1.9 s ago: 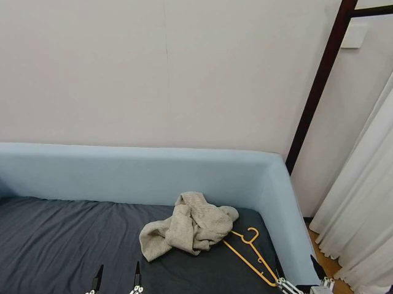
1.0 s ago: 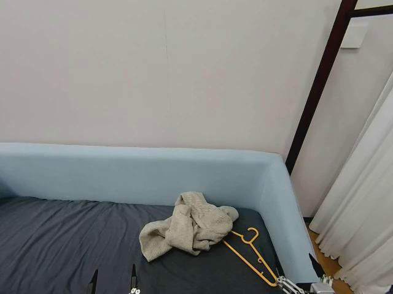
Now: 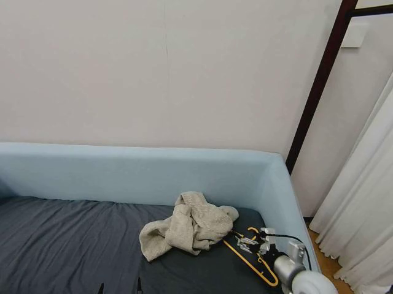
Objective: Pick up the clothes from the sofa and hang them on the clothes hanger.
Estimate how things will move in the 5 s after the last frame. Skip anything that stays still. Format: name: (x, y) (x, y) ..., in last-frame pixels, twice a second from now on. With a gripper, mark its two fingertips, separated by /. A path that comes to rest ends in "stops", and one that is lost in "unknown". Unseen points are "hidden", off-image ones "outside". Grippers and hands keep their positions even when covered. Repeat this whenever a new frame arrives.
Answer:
beige knit jacket: (189, 226) (189, 226) (189, 226) (189, 226) (189, 226) (193, 230) (215, 239) (253, 242) (228, 252) (211, 257) (208, 257)
robot's left gripper: (104, 286)/(137, 280) (98, 291)/(132, 283) (96, 291)/(130, 283) (94, 292)/(128, 283) outside/(116, 287) (79, 291)/(115, 292) (78, 287)/(114, 286) (75, 284)/(111, 280) (72, 291)/(108, 285) outside/(104, 289) outside/(105, 290)
robot's right gripper: (254, 233)/(235, 233) (237, 238)/(221, 233) (231, 235)/(217, 229) (222, 232)/(217, 230) (222, 233)/(222, 233) (225, 225)/(225, 225) (241, 192)/(240, 192) (254, 174)/(254, 174) (233, 206)/(233, 206) (177, 229)/(177, 229) (161, 238)/(157, 239)

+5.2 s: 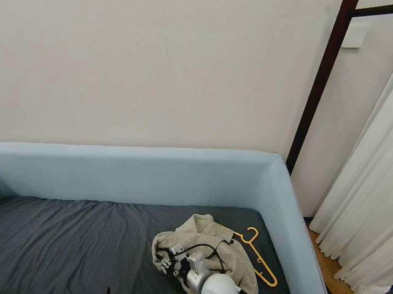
beige knit jacket: (206, 258) (205, 258) (205, 258) (207, 257) (216, 251) (225, 246) (223, 248) (213, 254) (205, 256) (202, 254) (197, 257)
robot's left gripper: outside/(107, 290) outside/(109, 287) (77, 293)/(113, 286) (78, 291)/(113, 283) (77, 291)/(113, 283) (78, 290)/(113, 281) (79, 286)/(114, 279) (83, 288)/(117, 281) outside/(105, 285) outside/(102, 285) outside/(99, 292)
robot's right gripper: (165, 248)/(157, 253) (221, 236)/(203, 245) (229, 256)/(214, 261) (227, 256)/(223, 257) (224, 248)/(224, 248) (233, 214)/(233, 214) (259, 169)/(259, 168) (250, 201)/(250, 201) (182, 240)/(182, 240) (191, 193)/(191, 193) (142, 238)/(142, 238)

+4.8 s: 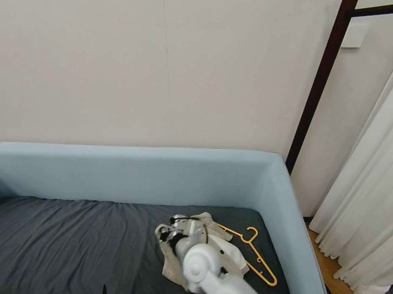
beige knit jacket: (201, 255) (190, 260) (191, 260) (191, 259) (187, 261) (187, 261) (187, 261) (187, 261) (187, 261) (188, 256) (190, 251)
robot's left gripper: outside/(102, 288) outside/(98, 293) outside/(99, 291) outside/(102, 288) outside/(102, 286) outside/(101, 291) outside/(100, 290) outside/(99, 289) outside/(99, 290) outside/(99, 285) (67, 259)/(99, 248)
robot's right gripper: (159, 230)/(159, 230) (132, 265)/(129, 267) (157, 251)/(143, 261) (184, 235)/(165, 247) (188, 228)/(170, 239) (180, 207)/(170, 223) (187, 207)/(183, 225) (184, 213)/(183, 225) (181, 222)/(181, 224) (184, 210)/(184, 210) (197, 179)/(196, 179)

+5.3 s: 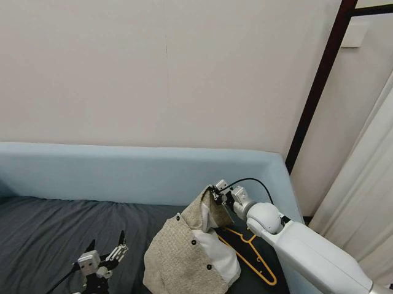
beige knit jacket: (192, 250) (192, 251) (194, 251) (196, 251) (197, 252) (197, 252) (196, 252) (192, 241) (191, 226) (187, 223) (181, 242)
robot's left gripper: (95, 241)/(121, 233) (117, 235)/(138, 227) (151, 224)/(171, 216) (160, 225)/(178, 216) (165, 224)/(182, 215) (170, 229)/(182, 223) (172, 227)/(174, 226) (154, 211)/(154, 210) (125, 167)/(125, 167) (109, 169)/(110, 169) (96, 196)/(96, 196)
robot's right gripper: (210, 187)/(210, 187) (196, 190)/(196, 190) (204, 192)/(204, 193) (210, 194)/(209, 194) (203, 196)/(203, 196) (208, 197)/(208, 197) (209, 197)/(209, 198) (221, 193)/(221, 193) (238, 175)/(238, 175) (256, 178)/(256, 178) (244, 193)/(244, 193)

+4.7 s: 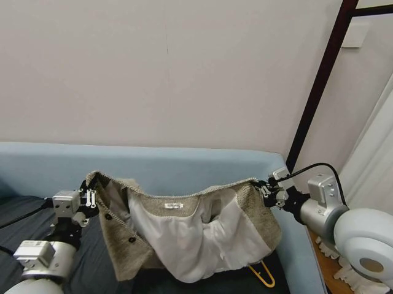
beige knit jacket: (185, 227) (178, 253) (184, 260) stops
yellow clothes hanger: (244, 250) (244, 250) (244, 250) (244, 250) (244, 250) (244, 250) (245, 250) (245, 246) (241, 221) (230, 202) (215, 222)
robot's left gripper: (92, 176)/(92, 176) (99, 207)/(99, 207) (126, 219)/(126, 219) (123, 227)/(123, 227) (121, 228)/(121, 228) (121, 232)/(121, 232) (120, 231)/(120, 231) (121, 233)/(121, 233) (121, 235)/(121, 235) (118, 231)/(119, 231) (113, 227)/(113, 227)
robot's right gripper: (253, 182)/(253, 182) (227, 208)/(227, 208) (213, 220)/(213, 220) (227, 219)/(222, 221) (256, 232)/(241, 238) (259, 242)/(244, 247) (255, 248)/(250, 250) (256, 251)/(255, 251) (252, 220)/(251, 220) (243, 196)/(242, 197) (233, 216)/(232, 217)

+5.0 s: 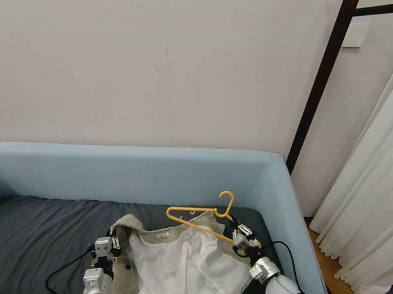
yellow clothes hanger: (215, 222) (192, 251) (181, 241) (180, 233) (183, 226) (185, 221) (184, 219) (182, 217) (182, 214) stops
robot's left gripper: (113, 227)/(113, 227) (116, 233)/(116, 233) (133, 233)/(133, 233) (158, 229)/(158, 229) (173, 240)/(174, 240) (182, 249)/(182, 249) (164, 233)/(178, 239) (141, 189)/(163, 204) (135, 188)/(148, 208) (153, 183)/(161, 202) (167, 195)/(171, 214)
robot's right gripper: (233, 216)/(232, 217) (214, 241)/(213, 242) (200, 237)/(199, 237) (194, 234)/(193, 235) (205, 221)/(204, 221) (207, 215)/(206, 216) (204, 215)/(204, 215) (203, 213)/(202, 213) (203, 208)/(202, 209) stops

